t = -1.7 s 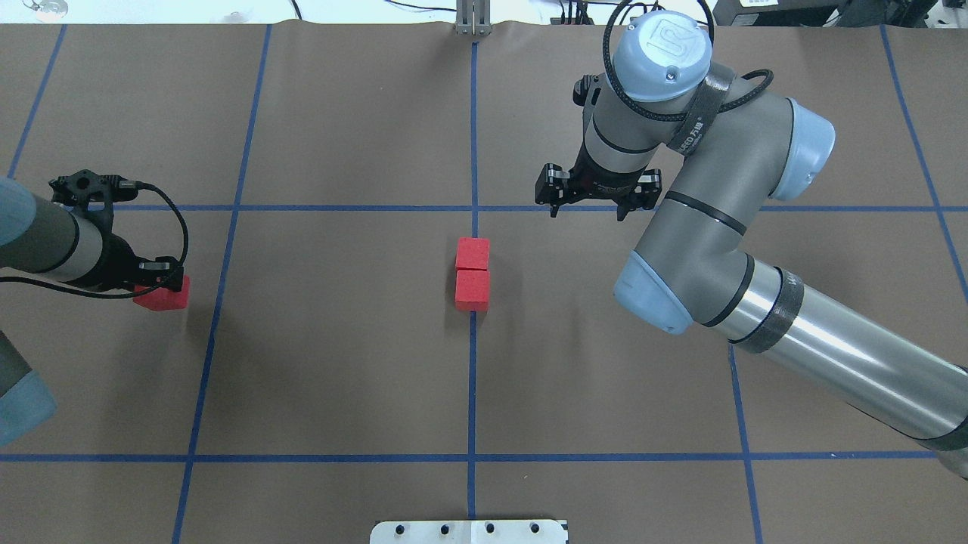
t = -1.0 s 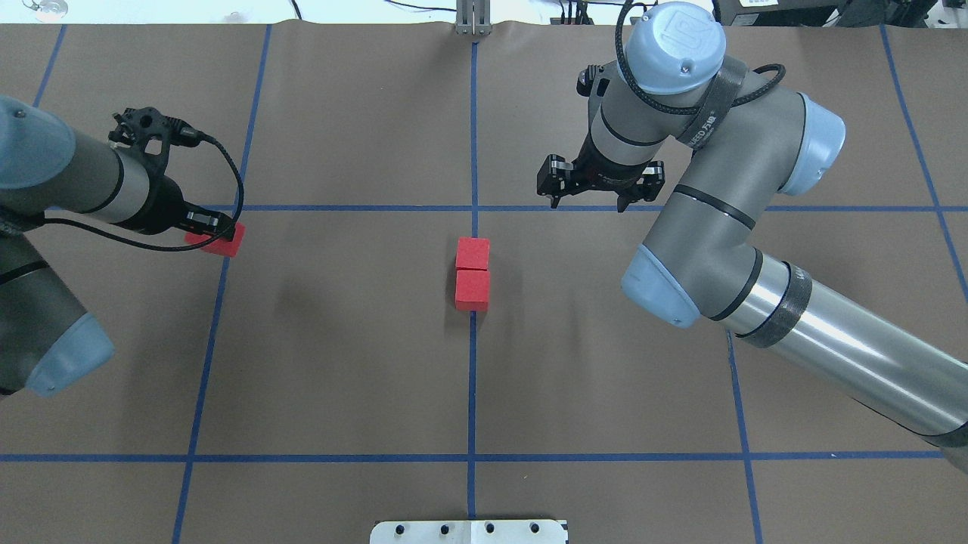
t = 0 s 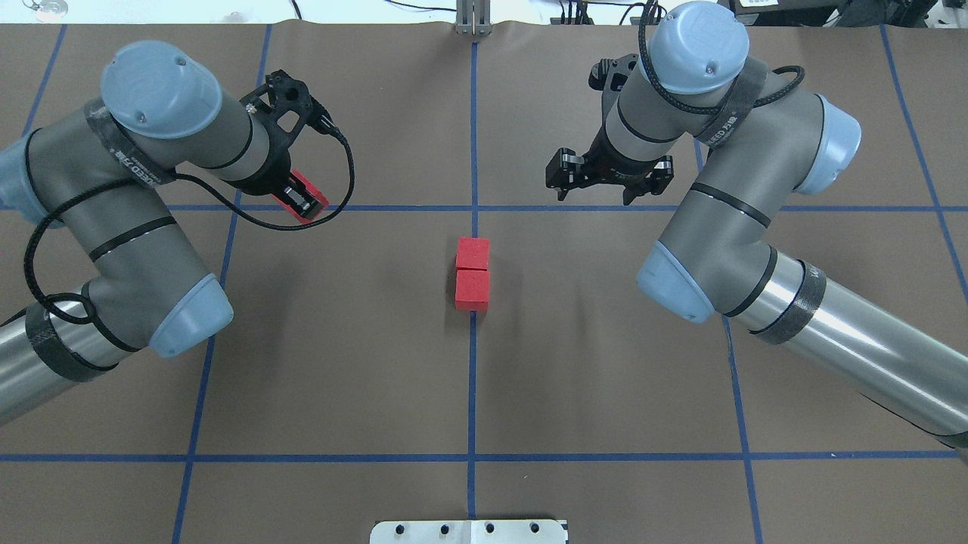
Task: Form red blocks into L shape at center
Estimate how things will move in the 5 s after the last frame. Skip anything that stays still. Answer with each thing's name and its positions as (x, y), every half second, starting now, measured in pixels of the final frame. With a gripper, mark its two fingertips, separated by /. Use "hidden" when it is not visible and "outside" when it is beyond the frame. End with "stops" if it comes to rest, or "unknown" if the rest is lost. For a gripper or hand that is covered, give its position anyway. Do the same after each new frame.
red block: (301, 198) (328, 215) (354, 233) (379, 248) (395, 250) (400, 250) (408, 248) (420, 245) (431, 242) (432, 240) (425, 239)
robot's left gripper: (288, 183)/(314, 206) (330, 207)/(350, 234) (348, 216)/(367, 244) (365, 234)/(383, 262) (389, 230)/(406, 259) (395, 227)/(406, 259) (404, 227)/(408, 259) (420, 222)/(423, 254) (431, 220)/(434, 252) stops
robot's right gripper: (562, 197)/(622, 200) (586, 186)/(645, 189) (614, 182)/(673, 183) (617, 178)/(676, 179) (619, 175)/(677, 177) (621, 170)/(680, 172) (636, 164)/(694, 166) (650, 160)/(707, 163) stops

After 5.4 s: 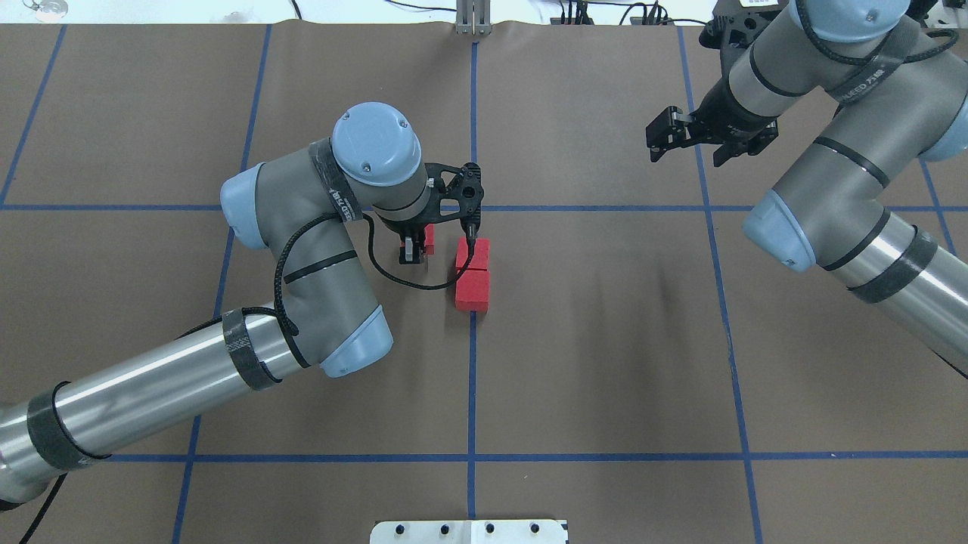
red block: (417, 237) (419, 241) (434, 241) (439, 243) (440, 245) (437, 246) (435, 248) (437, 249) (440, 252) (442, 257) (444, 259)
robot's left gripper: (422, 216)/(421, 247) (419, 222)/(419, 253) (439, 221)/(439, 252) (440, 221)/(441, 252) (441, 222)/(441, 253) (439, 223)/(439, 254) (436, 226)/(436, 257) (440, 227)/(439, 259) (443, 232)/(442, 263) stops

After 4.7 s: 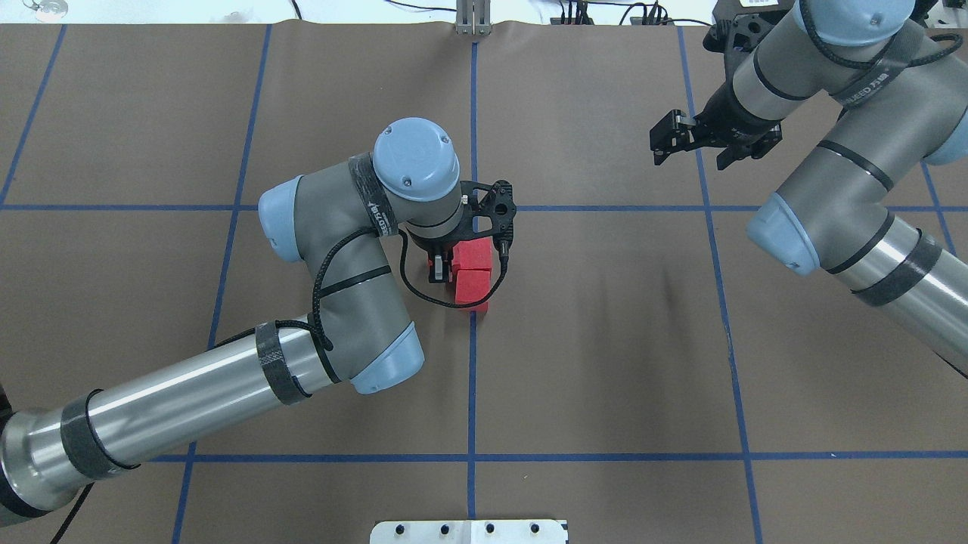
robot's left gripper: (446, 236)/(446, 268) (448, 237)/(447, 269) (451, 251)/(450, 285) (454, 250)/(452, 293) (445, 233)/(442, 279) (365, 196)/(362, 254) (154, 97)/(172, 157) (27, 100)/(69, 150) outside outside outside
robot's right gripper: (657, 161)/(715, 165) (657, 160)/(715, 164) (657, 160)/(714, 164) (656, 160)/(714, 164) (656, 159)/(713, 163) (654, 158)/(712, 163) (668, 161)/(725, 165) (717, 156)/(775, 160) (892, 156)/(951, 155) outside outside

